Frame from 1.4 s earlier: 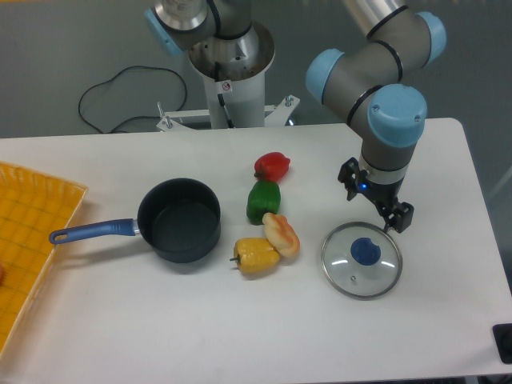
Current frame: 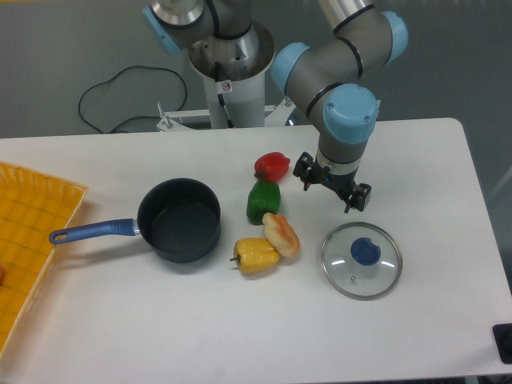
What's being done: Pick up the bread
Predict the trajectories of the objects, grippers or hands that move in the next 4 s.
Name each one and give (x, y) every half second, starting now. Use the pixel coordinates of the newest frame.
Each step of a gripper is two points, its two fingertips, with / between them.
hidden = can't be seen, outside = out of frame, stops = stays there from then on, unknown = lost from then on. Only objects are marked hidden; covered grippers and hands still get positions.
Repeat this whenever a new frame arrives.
golden bread roll: (281, 234) (281, 234) (281, 234) (281, 234) (281, 234) (281, 235) (281, 236) (290, 239) (323, 236)
gripper: (345, 209)/(308, 189) (332, 210)/(292, 197) (304, 224)/(262, 212) (299, 230)/(258, 219) (291, 234)/(254, 223) (288, 236)/(258, 227) (280, 234)/(269, 231) (282, 235)/(282, 235) (315, 232)/(315, 232)

